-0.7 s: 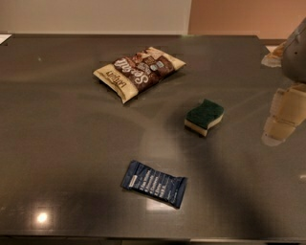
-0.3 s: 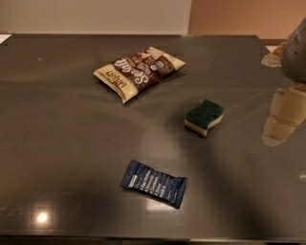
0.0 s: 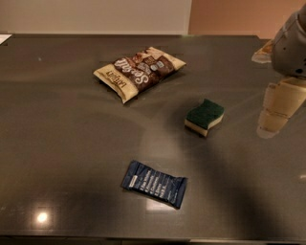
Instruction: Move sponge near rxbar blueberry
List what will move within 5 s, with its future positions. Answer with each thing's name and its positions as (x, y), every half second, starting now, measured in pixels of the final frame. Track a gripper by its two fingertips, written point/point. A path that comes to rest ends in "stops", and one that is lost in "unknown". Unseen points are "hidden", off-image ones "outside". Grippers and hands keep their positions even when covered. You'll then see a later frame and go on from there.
robot gripper: (253, 59)/(263, 135) (238, 58)/(259, 126) (223, 63)/(252, 123) (210, 70)/(245, 125) (201, 77)/(240, 128) (196, 84)/(237, 132) (193, 88)/(234, 134) (191, 93)/(229, 134) (195, 102)/(219, 130) (198, 108)/(212, 126) (197, 107)/(210, 127)

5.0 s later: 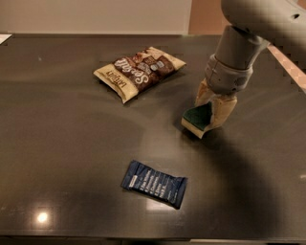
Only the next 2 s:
green and yellow sponge: (201, 119) (193, 127) (185, 137) (179, 146) (175, 150)
robot gripper: (197, 107)/(210, 127) (186, 114)/(202, 136) (178, 122)/(195, 145) (172, 130)/(189, 153) (168, 134)/(185, 158)

